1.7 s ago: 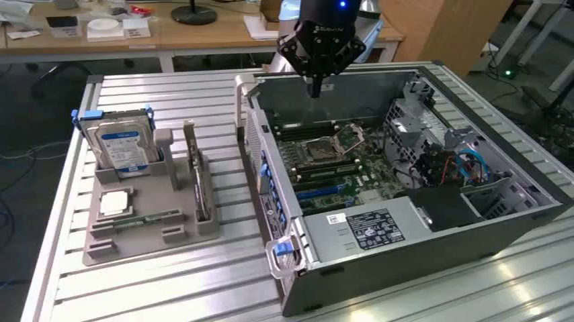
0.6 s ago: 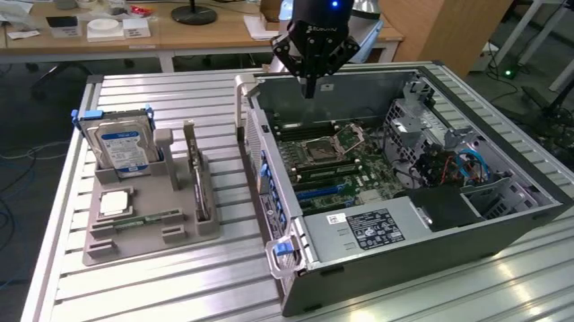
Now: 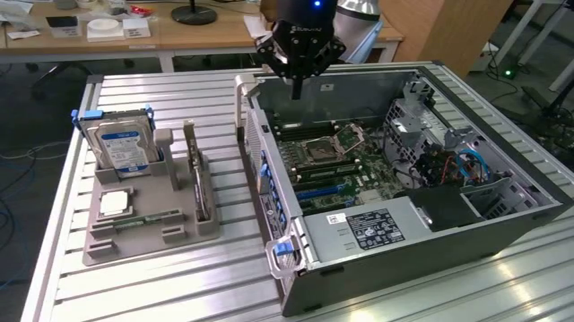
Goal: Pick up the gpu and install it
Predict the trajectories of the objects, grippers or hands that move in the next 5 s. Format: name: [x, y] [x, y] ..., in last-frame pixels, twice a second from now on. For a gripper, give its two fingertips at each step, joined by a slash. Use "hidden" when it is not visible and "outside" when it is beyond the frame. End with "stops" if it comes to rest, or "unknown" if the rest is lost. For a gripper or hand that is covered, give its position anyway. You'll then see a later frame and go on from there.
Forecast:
gripper: [293, 96]/[293, 96] [280, 97]/[280, 97] [269, 98]/[269, 98] [261, 99]/[260, 99] [254, 100]/[254, 100] [247, 101]/[246, 101] [236, 102]/[235, 102] [224, 103]/[224, 103] [213, 104]/[213, 104] [200, 105]/[199, 105] [186, 107]/[185, 107]

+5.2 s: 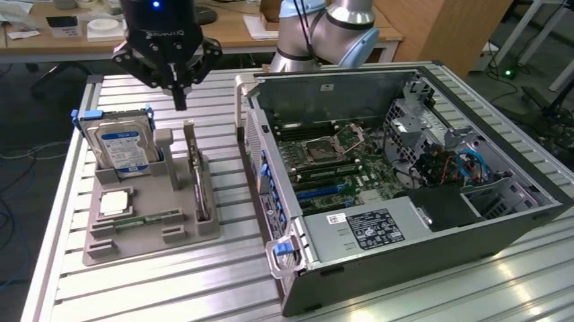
gripper: [181, 107]/[180, 107] [177, 107]/[177, 107] [177, 107]/[177, 107] [177, 107]/[177, 107] [181, 107]/[172, 108] [188, 106]/[165, 108] [194, 104]/[159, 108] [196, 106]/[156, 110] [196, 111]/[157, 116] [197, 115]/[159, 121] [198, 120]/[160, 126]

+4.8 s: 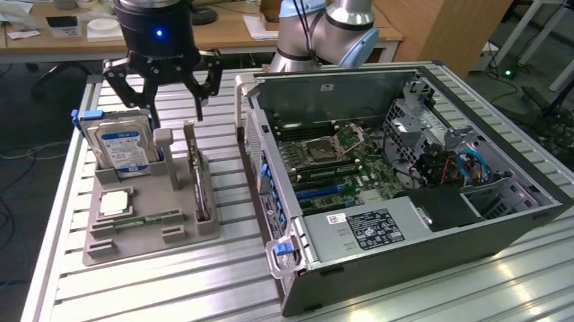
gripper: [197, 118]/[159, 124] [198, 123]/[161, 129] [199, 127]/[162, 133] [199, 132]/[163, 138] [200, 136]/[164, 142] [201, 140]/[165, 146] [201, 146]/[166, 152] [202, 150]/[167, 156] [202, 153]/[168, 160] [203, 157]/[169, 164] [204, 164]/[170, 170]

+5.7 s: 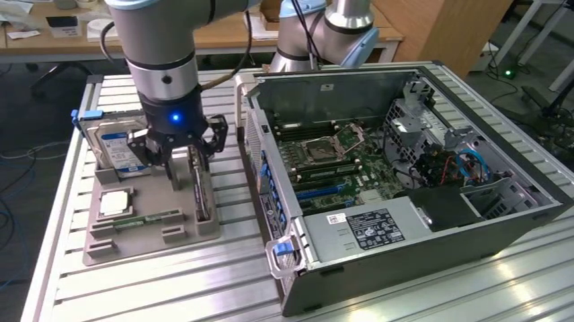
gripper: [205, 168]/[172, 175] [205, 171]/[173, 178] [206, 173]/[174, 180] [206, 176]/[175, 183] [210, 181]/[178, 187] [213, 183]/[182, 189] [213, 183]/[182, 190] [213, 184]/[183, 191] [214, 185]/[183, 192] [212, 186]/[185, 192] [208, 187]/[189, 192]

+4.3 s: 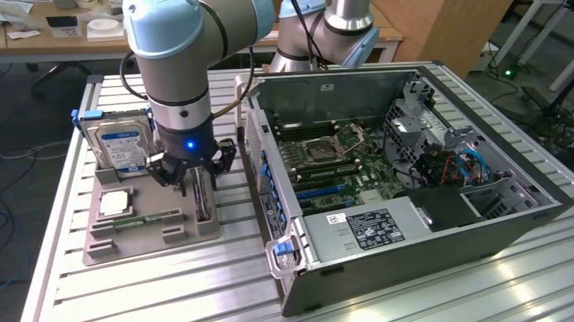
gripper: [213, 185]/[183, 192] [210, 187]/[187, 192] [207, 188]/[190, 192] [206, 188]/[192, 191] [207, 188]/[193, 191] [208, 188]/[195, 191] [207, 188]/[197, 191] [207, 188]/[197, 191] [207, 188]/[197, 191] [207, 187]/[197, 189] [206, 182]/[196, 184]

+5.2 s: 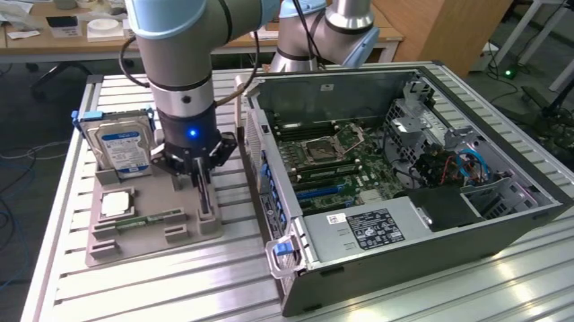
graphics card: [199, 167] [198, 161] [197, 154] [196, 147] [195, 140] [194, 133] [192, 124] [191, 115] [189, 107] [188, 99] [187, 91]
gripper: [206, 180]/[195, 182] [205, 173]/[194, 176] [204, 166]/[193, 168] [203, 159]/[192, 161] [202, 152]/[190, 154] [201, 144]/[189, 147] [199, 135]/[187, 137] [198, 126]/[186, 128] [197, 116]/[184, 118] [195, 106]/[182, 107] [194, 96]/[181, 98]

